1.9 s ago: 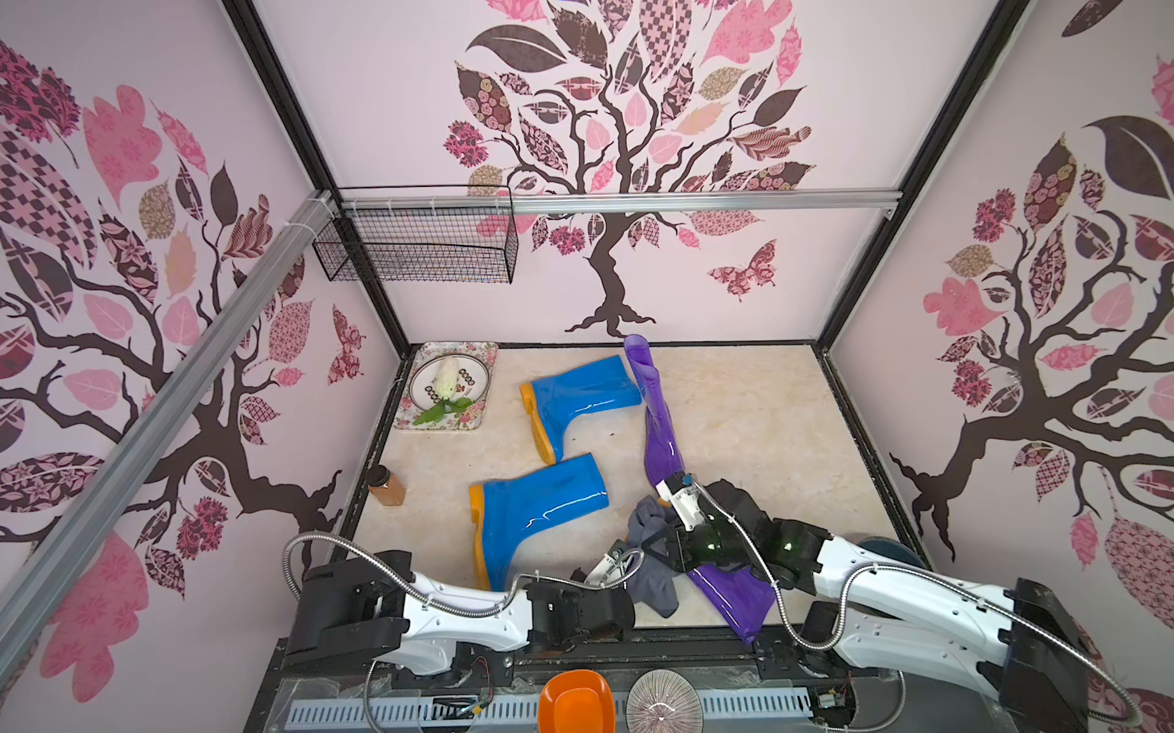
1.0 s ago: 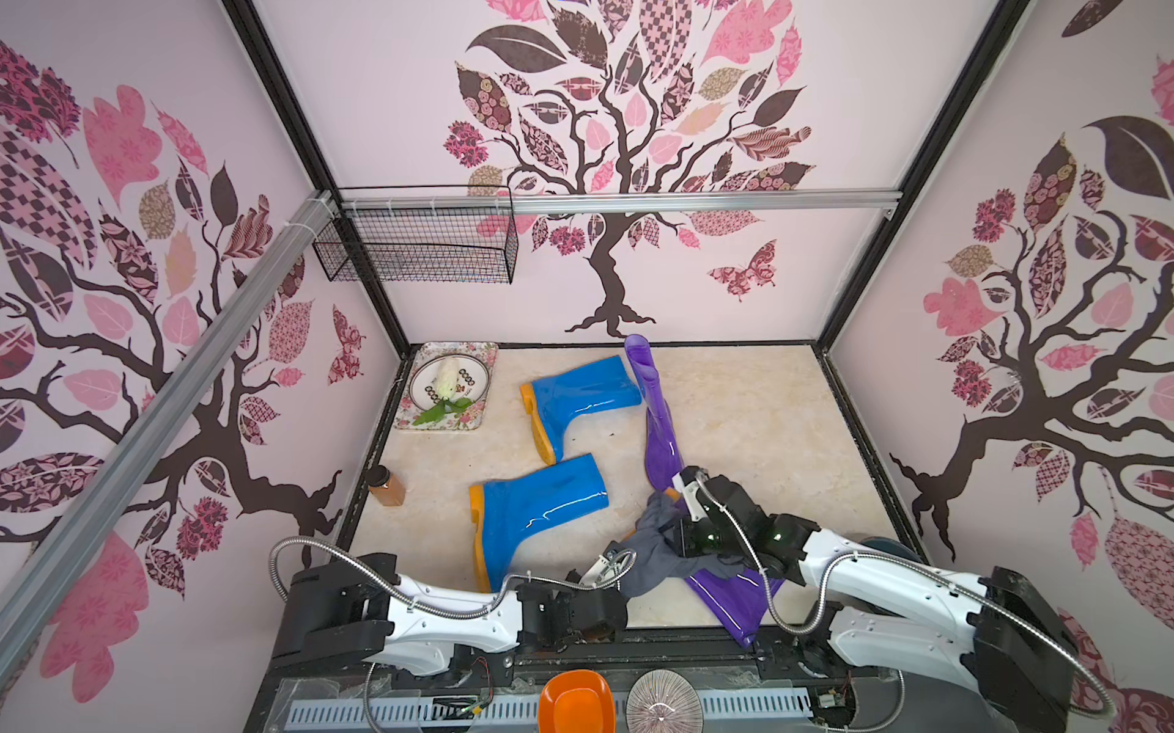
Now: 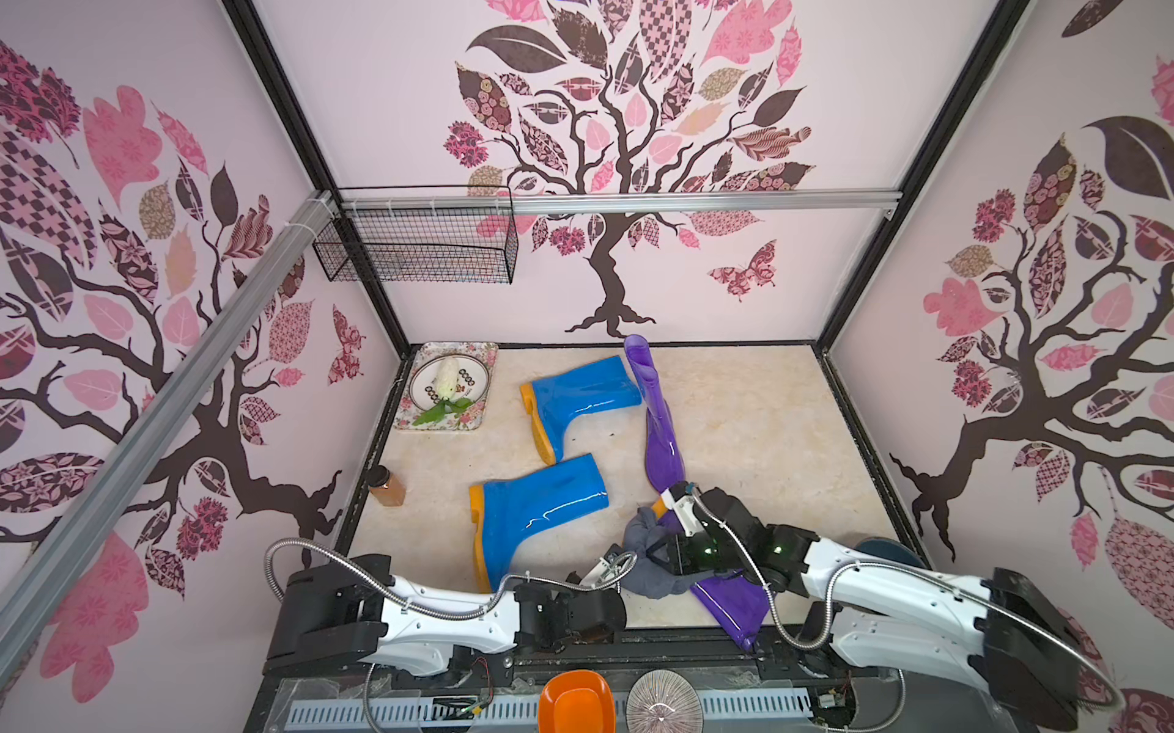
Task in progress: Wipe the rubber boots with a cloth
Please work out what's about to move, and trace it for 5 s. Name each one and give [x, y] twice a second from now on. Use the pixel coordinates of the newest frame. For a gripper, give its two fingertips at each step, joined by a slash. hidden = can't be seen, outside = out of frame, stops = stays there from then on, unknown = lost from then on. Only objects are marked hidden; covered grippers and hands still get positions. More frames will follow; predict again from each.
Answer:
grey cloth: [657, 553] [677, 540] [658, 571] [652, 580] [664, 567] [673, 559] [651, 581] [653, 579] [641, 600] stops
robot's left gripper: [609, 589]/[614, 594] [611, 590]/[616, 594] [610, 592]/[614, 597] [611, 596]/[616, 602] [605, 592]/[632, 627] [603, 567]/[635, 596] [607, 558]/[626, 566] [613, 560]/[623, 563] [618, 563]/[623, 564] stops
robot's right gripper: [649, 554]/[654, 553] [688, 518]/[694, 519] [631, 573]/[636, 572] [630, 578]/[635, 576] [662, 551]/[667, 549] [678, 535]/[683, 533] [647, 570]/[652, 568] [650, 561]/[654, 559] [632, 590]/[636, 587] [642, 581]/[647, 579] [632, 581]/[636, 579]

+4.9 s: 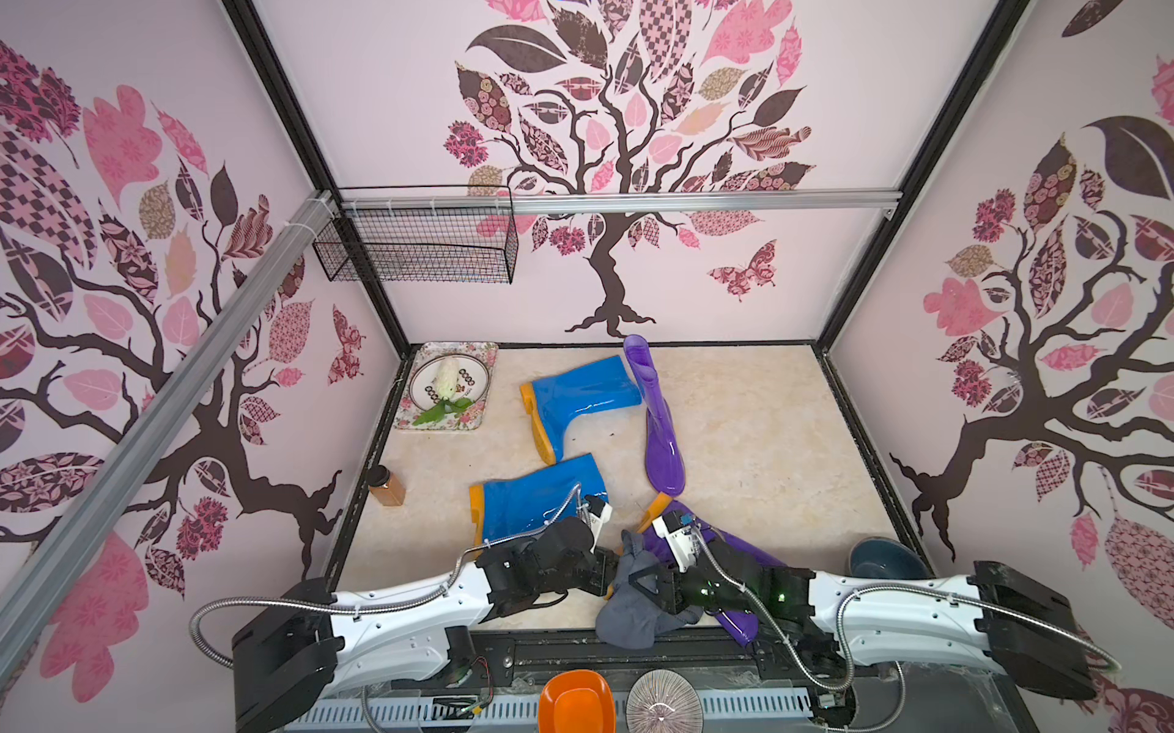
grey cloth: [640, 597] [658, 585] [666, 546] [699, 539] [683, 541] [667, 544] [687, 557] [695, 571] [692, 571] [696, 539] [785, 438]
robot's left gripper: [621, 564]/[625, 565] [620, 564]/[623, 565] [609, 567]/[627, 574] [613, 568]/[621, 572] [615, 572]/[622, 576] [615, 573]/[621, 577] [616, 573]/[622, 577] [616, 569]/[622, 572] [613, 563]/[620, 566] [593, 551]/[611, 558] [603, 542]/[632, 568]
robot's right gripper: [631, 579]/[635, 577] [667, 564]/[672, 563] [670, 504]/[676, 504] [727, 510]/[733, 513] [679, 498]/[684, 500] [676, 505]/[681, 507] [712, 532]/[718, 534] [734, 569]/[741, 571] [711, 552]/[718, 554] [736, 556]/[744, 558] [803, 399]/[811, 402]

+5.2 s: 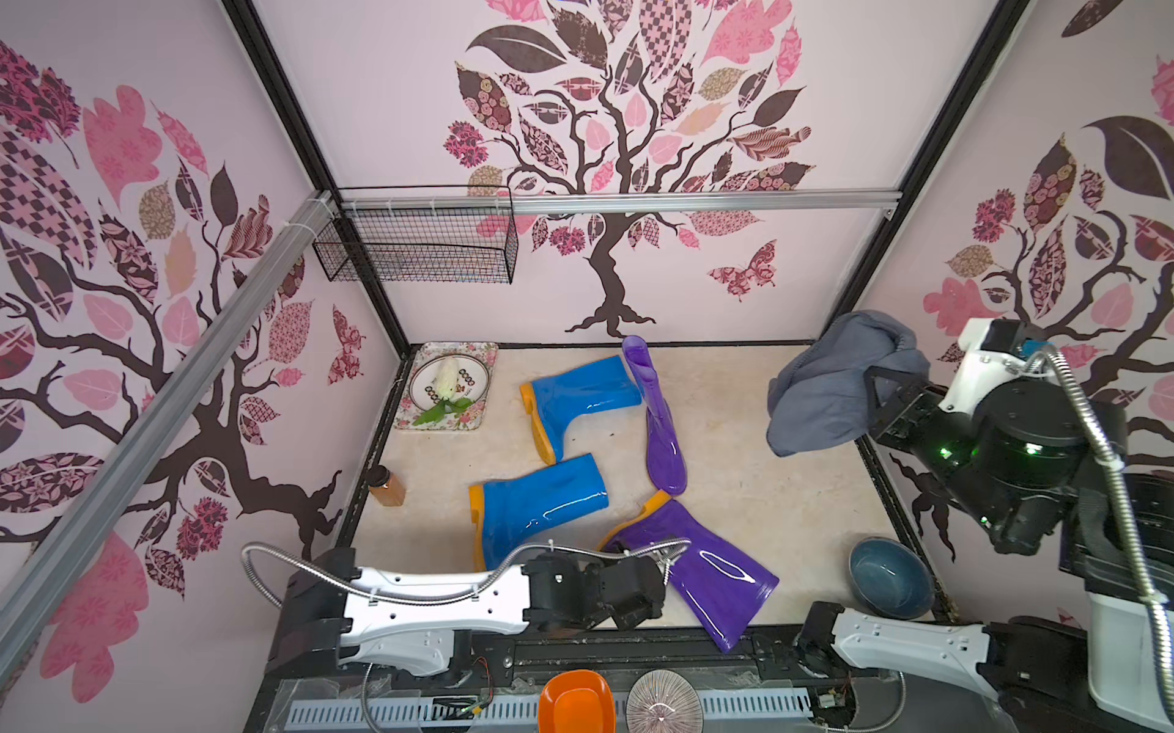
grey cloth: [842, 381] [855, 432] [882, 424] [941, 412] [878, 426] [804, 453] [903, 430] [897, 420] [826, 462] [751, 516] [714, 545]
purple rubber boot: [693, 566] [688, 566] [685, 564] [708, 550] [706, 536] [690, 535] [714, 547] [746, 532] [733, 535] [710, 544] [699, 547]
robot's left gripper: [633, 554]/[656, 592] [684, 575]/[688, 620] [702, 582]/[700, 612] [730, 564]/[730, 567] [721, 485]/[722, 487] [672, 498]/[674, 499] [732, 505]/[734, 506] [766, 495]/[768, 496] [675, 494]/[677, 494] [657, 511]/[659, 511] [664, 513]/[665, 514]
robot's right gripper: [865, 370]/[874, 373] [894, 389]/[904, 391] [918, 394]/[928, 396] [973, 388]/[984, 391] [929, 387]/[940, 389] [793, 446]/[802, 446] [927, 396]/[936, 398] [960, 381]/[971, 384] [808, 433]/[818, 433] [734, 527]/[741, 527] [713, 525]/[720, 526]

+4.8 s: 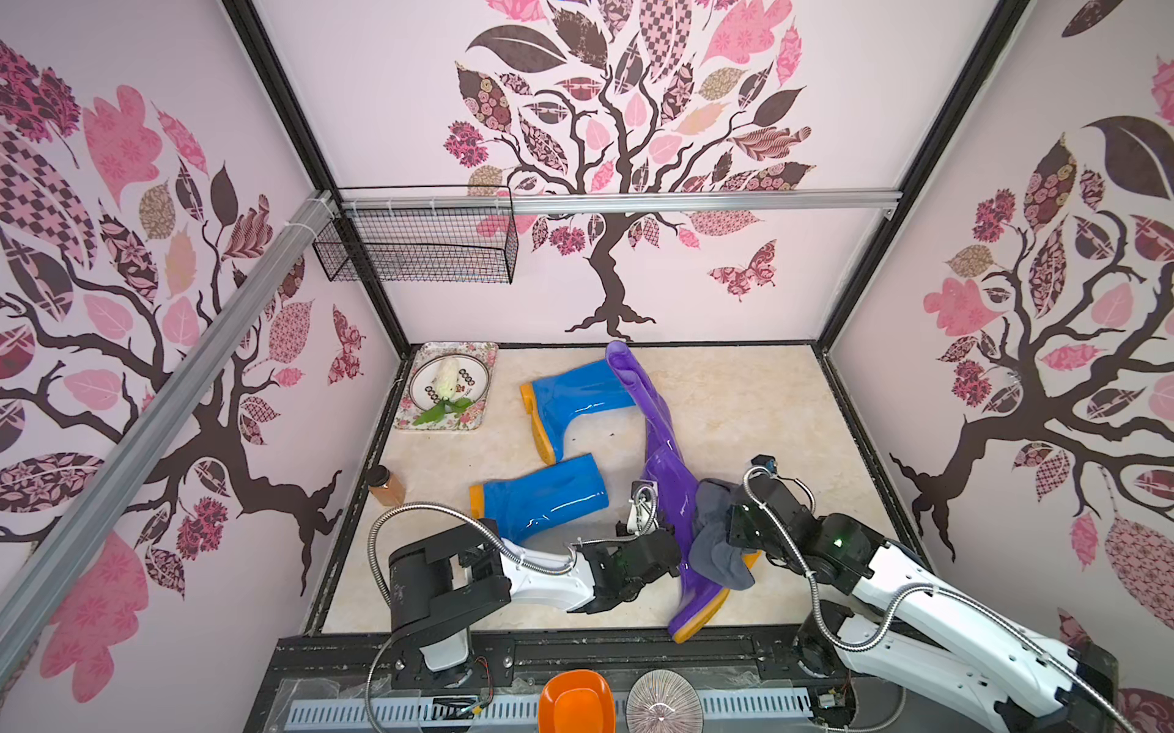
grey cloth: [721, 535] [703, 561] [715, 522] [711, 526] [708, 528] [710, 508] [736, 525] [722, 492] [729, 532] [736, 526] [733, 522]
robot's right gripper: [728, 515]/[736, 516] [692, 561]/[698, 561] [715, 505]/[721, 508] [677, 478]/[681, 480] [714, 526]/[720, 528] [685, 470]/[690, 472] [738, 498]/[744, 500] [718, 462]/[725, 464] [748, 521]/[755, 525] [755, 528]/[761, 532] [745, 507]/[751, 511]

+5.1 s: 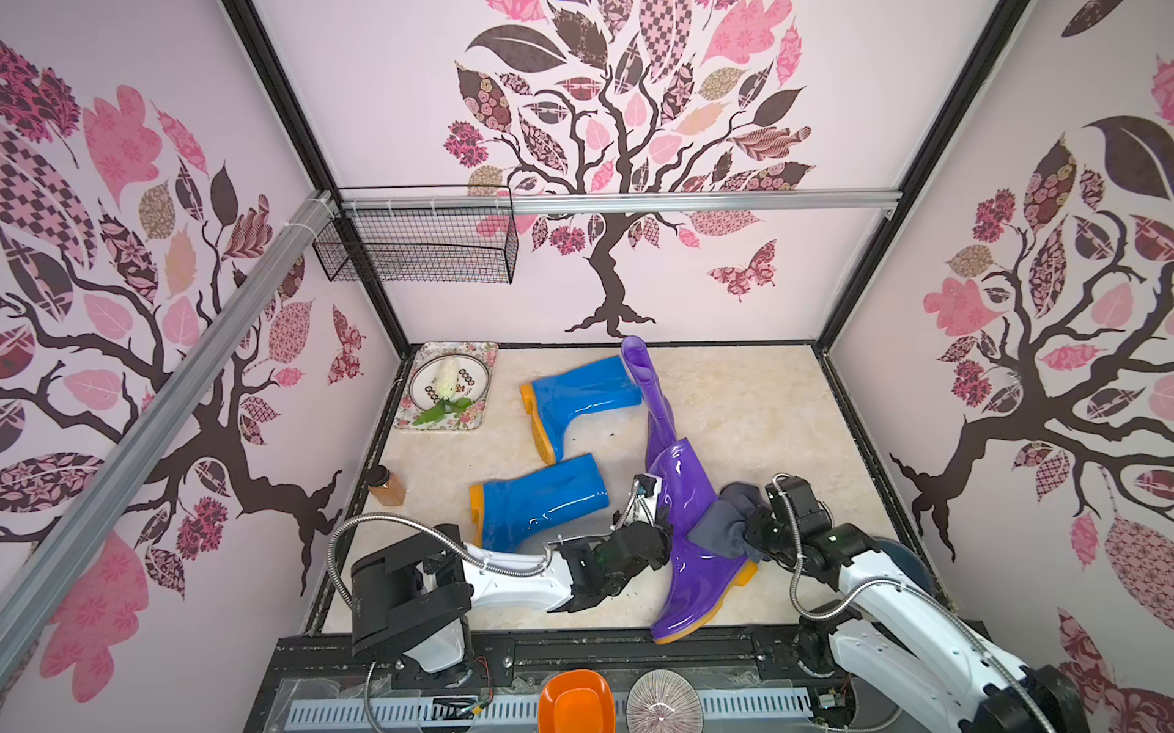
grey cloth: [732, 522] [724, 524] [688, 565] [685, 553] [707, 501] [703, 464] [683, 583] [679, 604] [679, 600] [691, 587] [801, 507]
purple rubber boot: [695, 542] [694, 542] [692, 541] [692, 541] [692, 542] [692, 542] [685, 524] [684, 520] [684, 520] [686, 520] [702, 507]
robot's left gripper: [665, 507]/[667, 507] [663, 507]/[665, 507] [659, 504]/[661, 505] [659, 505]/[661, 506] [661, 509]/[662, 510] [663, 509]/[665, 509] [664, 489]/[666, 489] [656, 488]/[658, 489] [658, 490]/[660, 490] [659, 490]/[660, 490] [696, 476]/[698, 476]
robot's right gripper: [745, 528]/[751, 532] [746, 516]/[752, 519] [671, 587]/[677, 585] [726, 527]/[732, 529] [701, 471]/[707, 474] [693, 442]/[698, 444] [677, 573]/[682, 571] [653, 585]/[658, 583] [662, 569]/[667, 567] [686, 560]/[691, 559] [818, 469]/[824, 471]

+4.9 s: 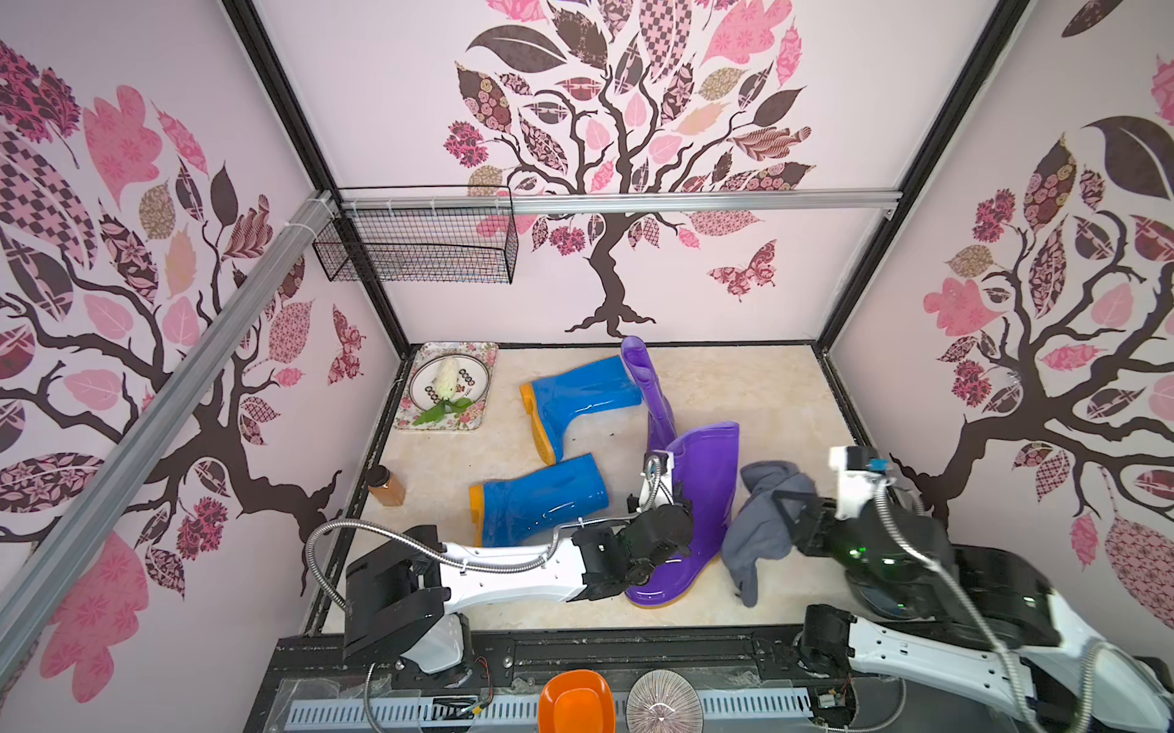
grey cloth: [767, 522] [939, 445] [959, 440] [932, 440] [913, 434] [904, 443] [877, 445] [870, 449] [857, 448] [852, 446] [846, 451]
purple rubber boot: [693, 517] [737, 465] [719, 392] [722, 386] [730, 394] stops
purple rubber boot: [655, 416] [655, 416] [655, 416] [655, 416] [655, 416] [655, 416] [655, 416] [654, 417] [664, 405] [687, 388] [684, 387]
robot's left gripper: [679, 483]/[681, 483] [738, 424]/[740, 424] [734, 364]/[736, 364] [716, 356]/[718, 356] [723, 369]/[739, 368] [714, 370]/[771, 373] [626, 391]/[676, 389] [627, 391]/[667, 390] [669, 374]/[671, 374] [688, 356]/[689, 356] [652, 353]/[698, 352]
robot's right gripper: [772, 495]/[779, 496] [960, 426]/[965, 428] [994, 410]/[1000, 411] [960, 405]/[968, 405] [931, 410]/[939, 410] [929, 414]/[936, 413] [892, 423]/[900, 422] [885, 425]/[893, 424] [873, 427]/[881, 425] [867, 424]/[876, 422] [851, 430]/[860, 427]

